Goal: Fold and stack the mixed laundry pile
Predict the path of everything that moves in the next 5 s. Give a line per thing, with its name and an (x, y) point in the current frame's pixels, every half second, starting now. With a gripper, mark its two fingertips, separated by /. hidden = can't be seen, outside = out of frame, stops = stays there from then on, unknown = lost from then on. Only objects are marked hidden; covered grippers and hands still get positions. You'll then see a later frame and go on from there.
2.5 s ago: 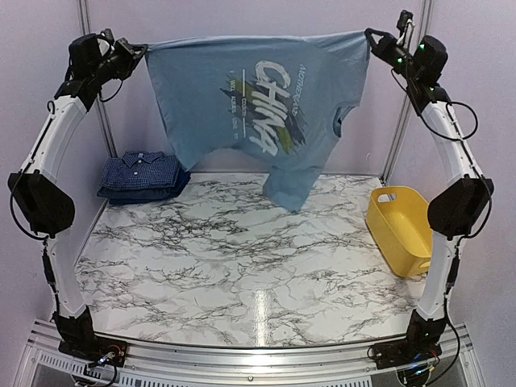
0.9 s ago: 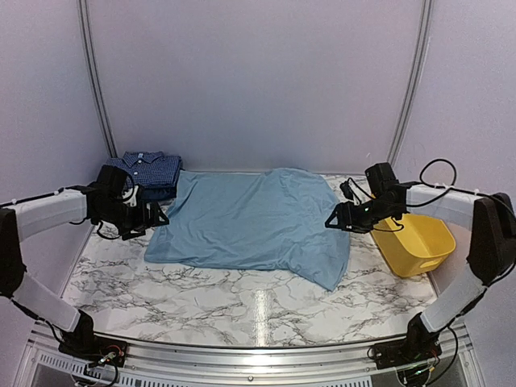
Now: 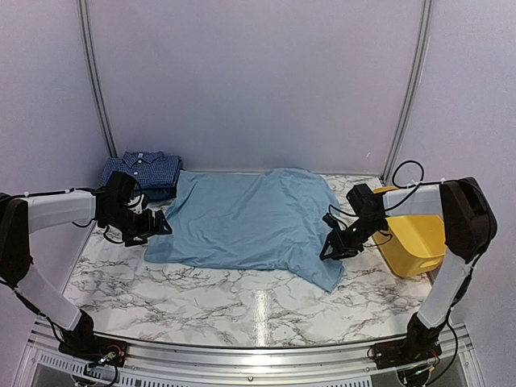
light blue t-shirt: (254, 225) (253, 225) (252, 225) (250, 227) (253, 242) (256, 248) stops
robot's left gripper: (147, 241)/(171, 231) (144, 241)/(169, 232) (144, 241)/(168, 232) (142, 243)/(166, 235) (137, 246)/(163, 239) (140, 250)/(165, 243) (144, 262)/(163, 257) (142, 246)/(151, 243) (152, 249)/(158, 247) (153, 248)/(160, 246) (157, 247)/(159, 247)
robot's right gripper: (321, 258)/(329, 258) (325, 262)/(335, 262) (335, 269)/(336, 269) (301, 266)/(301, 266) (319, 334)/(319, 334) (301, 292)/(310, 289) (310, 283)/(323, 282) (312, 281)/(324, 281) (302, 294)/(314, 293) (301, 296)/(313, 295) (308, 293)/(320, 293)

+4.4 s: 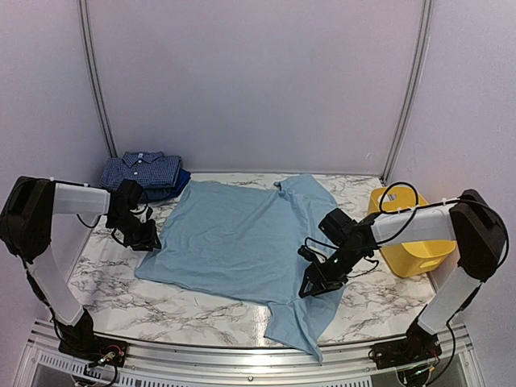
light blue t-shirt: (252, 248) (253, 248) (253, 248) (253, 248) (256, 248) (259, 250) (260, 251) (259, 243) (258, 238) stops
robot's left gripper: (153, 249)/(160, 247) (157, 248)/(160, 247) (151, 242)/(151, 242) (152, 231)/(162, 230) (153, 272)/(159, 271) (166, 294)/(169, 294) (170, 270)/(183, 266) (167, 269)/(180, 265) (159, 248)/(173, 242) (143, 283)/(158, 275) (133, 279)/(146, 272)
robot's right gripper: (301, 296)/(313, 295) (308, 293)/(320, 293) (311, 293)/(323, 292) (315, 282)/(329, 281) (312, 272)/(325, 272) (318, 259)/(332, 258) (315, 260)/(328, 260) (309, 274)/(322, 277) (327, 259)/(340, 262) (340, 295)/(354, 297) (338, 296)/(338, 296)

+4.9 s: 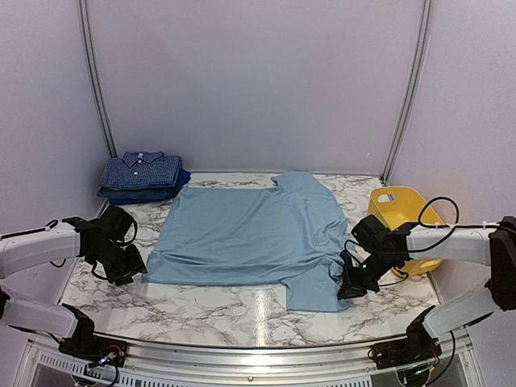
robot's left gripper: (133, 279)/(146, 271) (144, 283)/(148, 280) (140, 288)/(140, 288) (141, 273)/(141, 273) (146, 248)/(146, 248) (158, 233)/(158, 233) (150, 235)/(164, 229) (137, 260)/(154, 252) (143, 269)/(157, 261) (151, 262)/(151, 262) (133, 283)/(140, 279)
robot's right gripper: (338, 297)/(338, 297) (335, 283)/(335, 283) (339, 286)/(339, 286) (338, 255)/(338, 255) (346, 232)/(346, 232) (340, 226)/(340, 226) (332, 220)/(344, 225) (349, 258)/(361, 263) (345, 270)/(354, 272) (352, 268)/(352, 268) (346, 288)/(353, 289)

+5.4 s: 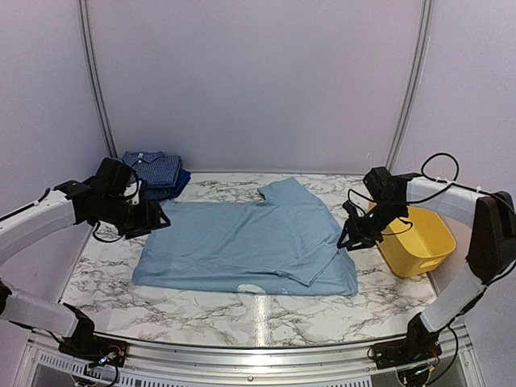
robot's left gripper: (150, 231)/(169, 224) (285, 243)/(296, 257) (305, 271)/(311, 288) (307, 271)/(312, 289) (304, 277)/(307, 288) (308, 272)/(312, 284) (309, 280)/(309, 280) (302, 271)/(302, 271) (303, 268)/(303, 268) (293, 249)/(293, 249) (281, 247)/(281, 247)
robot's right gripper: (338, 246)/(347, 248) (334, 246)/(341, 249) (330, 245)/(337, 248) (330, 244)/(337, 246) (331, 247)/(331, 247) (331, 246)/(334, 247) (333, 247)/(333, 247) (331, 243)/(334, 244) (333, 244)/(333, 244) (330, 230)/(330, 230) (319, 217)/(319, 217)

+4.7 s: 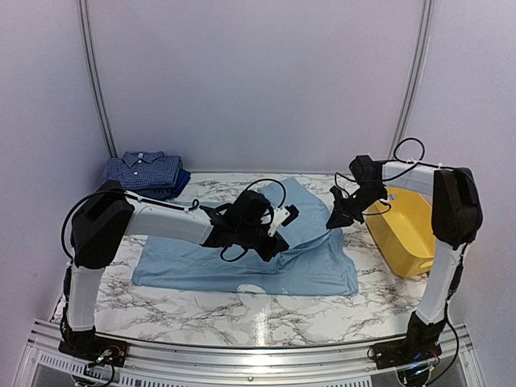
light blue t-shirt: (251, 245) (251, 245) (251, 244) (251, 244) (251, 244) (251, 244) (251, 244) (251, 244) (252, 244) (252, 245) (249, 257)
robot's left gripper: (287, 248)/(287, 248) (278, 243)/(278, 243) (270, 235)/(270, 235) (218, 232)/(241, 237) (148, 246)/(174, 240) (137, 251)/(150, 248) (144, 256)/(153, 254) (146, 254)/(147, 254) (137, 249)/(149, 246) (154, 267)/(166, 263) (146, 285)/(152, 280)
robot's right gripper: (327, 227)/(327, 227) (316, 216)/(316, 216) (315, 219)/(319, 220) (318, 223)/(326, 225) (316, 276)/(324, 278) (318, 275)/(326, 277) (320, 274)/(327, 276) (321, 274)/(328, 276) (322, 272)/(330, 274) (320, 269)/(328, 272) (315, 286)/(323, 289)

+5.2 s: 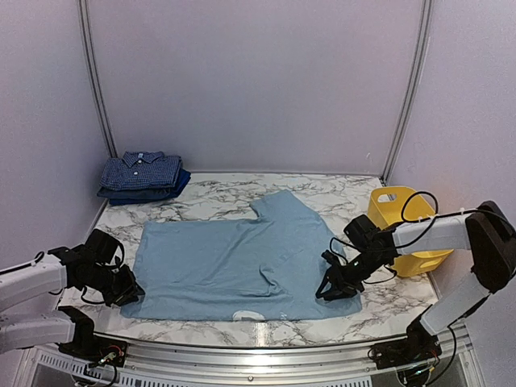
robot's left gripper: (137, 298)/(144, 293) (122, 223)/(150, 210) (124, 210)/(150, 199) (127, 213)/(152, 201) (126, 220)/(150, 209) (134, 229)/(147, 225) (139, 227)/(149, 225) (144, 225)/(147, 224) (146, 222)/(146, 222) (142, 215)/(142, 215) (134, 221)/(134, 221)
robot's right gripper: (318, 297)/(326, 300) (314, 207)/(328, 212) (302, 193)/(313, 195) (298, 208)/(309, 207) (301, 208)/(303, 208) (297, 208)/(297, 208) (296, 207)/(296, 207) (299, 206)/(299, 206) (303, 203)/(303, 203) (306, 199)/(306, 199) (315, 205)/(315, 205)

